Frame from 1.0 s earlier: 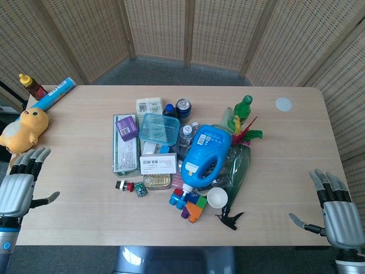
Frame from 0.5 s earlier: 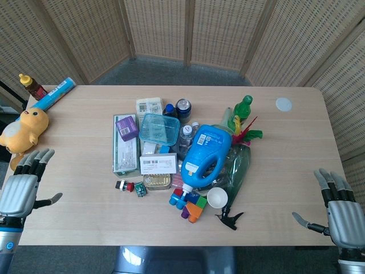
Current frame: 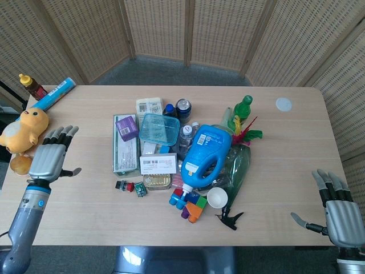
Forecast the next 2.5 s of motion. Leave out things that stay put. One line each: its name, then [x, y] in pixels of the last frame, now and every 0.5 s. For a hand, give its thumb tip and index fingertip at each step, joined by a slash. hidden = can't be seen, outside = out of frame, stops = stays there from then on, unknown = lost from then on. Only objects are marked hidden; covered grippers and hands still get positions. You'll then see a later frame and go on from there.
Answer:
small purple box: [127, 128] [127, 128] [127, 128] [127, 127] [126, 124] [126, 116]
left robot hand: [80, 169]/[78, 127] [108, 151]/[109, 112] [127, 146]/[132, 111] [130, 144]/[132, 117] [130, 135]/[130, 112] [129, 126]/[130, 102]

